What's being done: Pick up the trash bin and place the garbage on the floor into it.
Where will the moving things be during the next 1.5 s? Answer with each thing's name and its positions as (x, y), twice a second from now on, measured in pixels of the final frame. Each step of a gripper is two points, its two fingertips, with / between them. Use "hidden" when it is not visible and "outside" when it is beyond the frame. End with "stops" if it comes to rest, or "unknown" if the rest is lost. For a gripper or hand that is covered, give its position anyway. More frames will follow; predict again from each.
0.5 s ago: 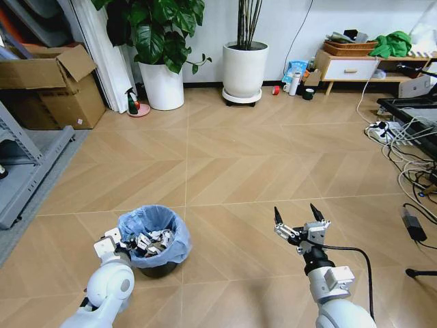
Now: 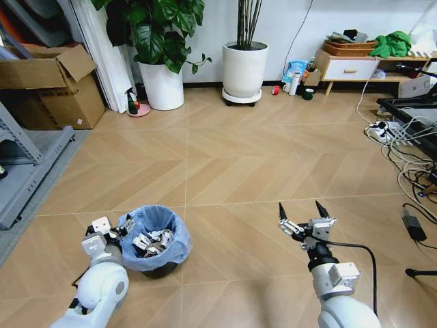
robot's left gripper: (101, 232)/(127, 220) (76, 213)/(111, 211) (78, 221)/(115, 217) (92, 211)/(129, 211)
robot's right gripper: (310, 203)/(279, 206) (358, 207)/(322, 204) (371, 202)/(331, 201) (359, 195)/(320, 196)

